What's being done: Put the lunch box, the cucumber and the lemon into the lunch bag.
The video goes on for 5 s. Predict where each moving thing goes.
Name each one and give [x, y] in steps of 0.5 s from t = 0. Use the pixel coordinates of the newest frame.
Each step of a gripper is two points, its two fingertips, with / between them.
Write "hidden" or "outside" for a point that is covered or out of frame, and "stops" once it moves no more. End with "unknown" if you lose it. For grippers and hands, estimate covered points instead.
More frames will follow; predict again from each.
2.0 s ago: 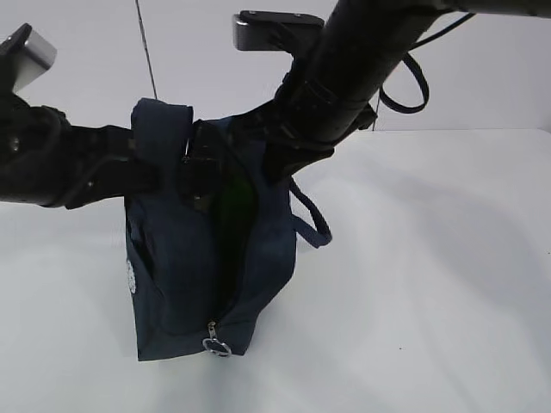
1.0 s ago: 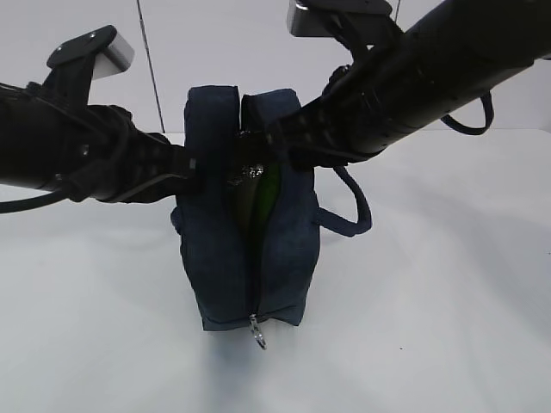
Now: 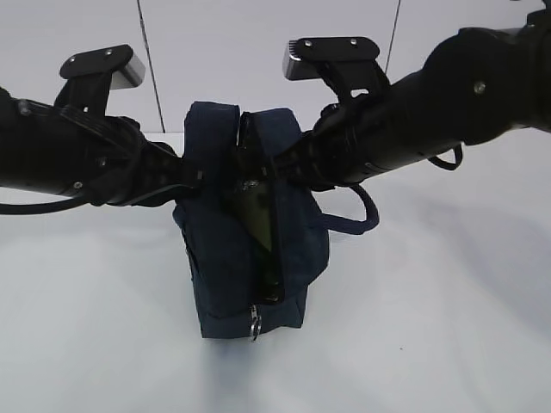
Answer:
robot's left gripper: [196, 179]/[196, 179] [195, 177]/[195, 177] [186, 175]/[201, 175] [194, 127]/[220, 126] [212, 149]/[236, 149] [202, 148]/[226, 152] [199, 158]/[223, 163] [178, 194]/[203, 195] [181, 199]/[207, 194] [196, 219]/[221, 212] [211, 212]/[211, 211]
robot's right gripper: [293, 174]/[294, 174] [288, 170]/[295, 168] [279, 167]/[310, 159] [286, 122]/[319, 115] [317, 183]/[348, 168] [321, 261]/[350, 242] [326, 315]/[354, 297] [324, 312]/[351, 290] [305, 361]/[329, 338] [284, 343]/[308, 321] [283, 343]/[308, 321]

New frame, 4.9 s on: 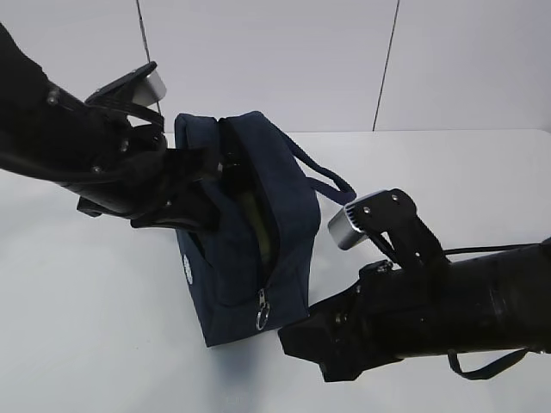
navy blue lunch bag: [246, 226] [251, 223] [253, 220] [254, 219] stops
lunch box with pale green lid: [253, 224] [260, 220] [265, 217] [267, 216] stops
robot's left gripper: [209, 216]/[213, 215] [217, 205]/[217, 205] [228, 195]/[228, 195] [228, 192]/[228, 192] [228, 191]/[228, 190] stops
robot's right gripper: [283, 343]/[308, 321] [283, 342]/[308, 322] [289, 327]/[312, 309] [273, 342]/[296, 324] [259, 334]/[281, 317] [262, 316]/[283, 297] [275, 308]/[297, 290] [282, 305]/[304, 287] [269, 304]/[290, 285] stops

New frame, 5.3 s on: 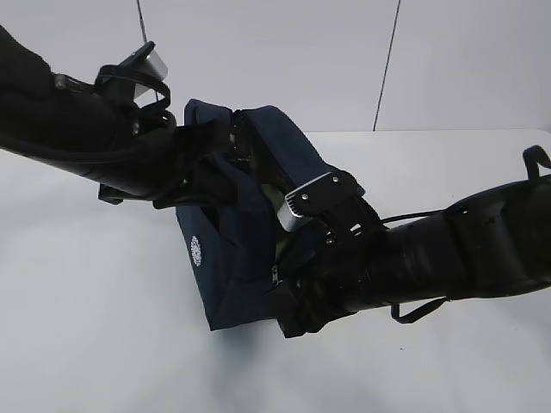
navy blue lunch bag: [255, 214] [256, 213] [257, 211] [257, 209] [256, 208] [256, 211] [259, 206] stops
robot's left gripper: [229, 187]/[230, 187] [231, 185]/[232, 185] [233, 183]/[234, 183] [233, 181]/[233, 181] [233, 181]/[233, 181] [235, 187]/[235, 187] [246, 181]/[246, 181] stops
robot's right gripper: [265, 306]/[286, 287] [265, 306]/[285, 286] [257, 301]/[277, 281] [256, 300]/[276, 280] [273, 294]/[293, 274] [267, 296]/[287, 277] [264, 282]/[283, 264] [272, 275]/[283, 265] [280, 273]/[291, 263] [282, 283]/[293, 274] [278, 285]/[289, 276]

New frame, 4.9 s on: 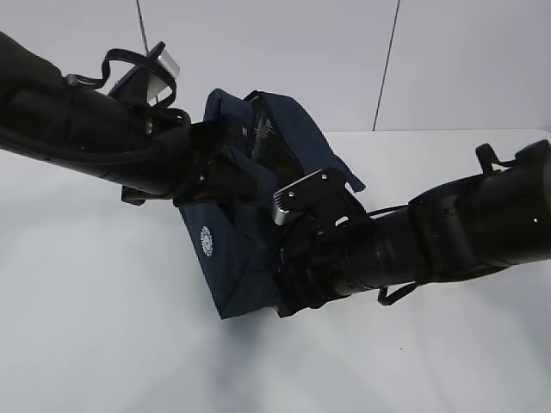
robot's right gripper: [279, 285]/[290, 276] [276, 286]/[287, 277] [286, 280]/[287, 280] [281, 281]/[282, 281] [279, 282]/[282, 280] [279, 275]/[279, 275] [288, 264]/[288, 264] [294, 270]/[294, 270] [293, 286]/[294, 286] [292, 272]/[293, 272] [292, 263]/[292, 263]

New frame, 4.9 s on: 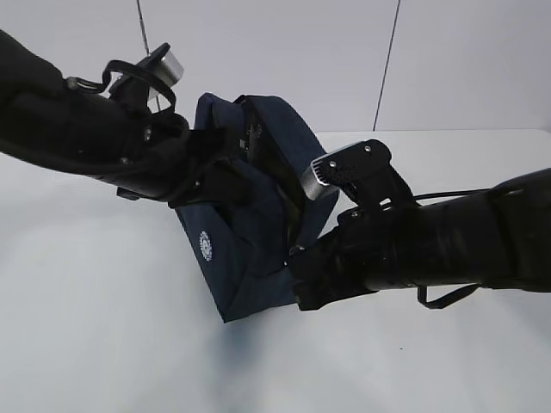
robot's left gripper: [243, 186]/[243, 186] [242, 188]/[242, 188] [240, 189]/[241, 189] [240, 190]/[240, 190] [239, 190]/[240, 190] [239, 190]/[240, 190] [239, 190]/[239, 190] [239, 190]/[239, 190] [238, 188]/[238, 188] [228, 189]/[248, 185] [211, 159]/[236, 154]
robot's right gripper: [292, 267]/[292, 266] [292, 260]/[292, 259] [290, 250]/[291, 250] [287, 240]/[287, 240] [293, 222]/[294, 222] [283, 194]/[283, 193] [279, 182]/[280, 181] [278, 177]/[278, 177] stops

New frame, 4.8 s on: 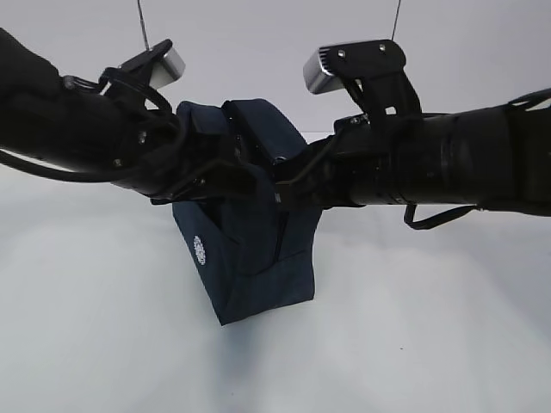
robot's left gripper: [226, 188]/[250, 183] [175, 172]/[200, 168] [225, 202]/[253, 213] [194, 220]/[222, 231] [220, 224]/[249, 237] [225, 231]/[254, 242] [226, 237]/[253, 247] [239, 240]/[239, 240] [238, 240]/[238, 240] [238, 248]/[238, 248] [239, 257]/[239, 257]
robot's right gripper: [278, 177]/[278, 177] [278, 176]/[278, 176] [277, 176]/[278, 176] [277, 176]/[277, 176] [277, 176]/[277, 176] [273, 177]/[273, 177] [268, 178]/[269, 177] [268, 178]/[268, 178] [268, 178]/[268, 178] [268, 178]/[268, 178] [263, 160]/[264, 160]

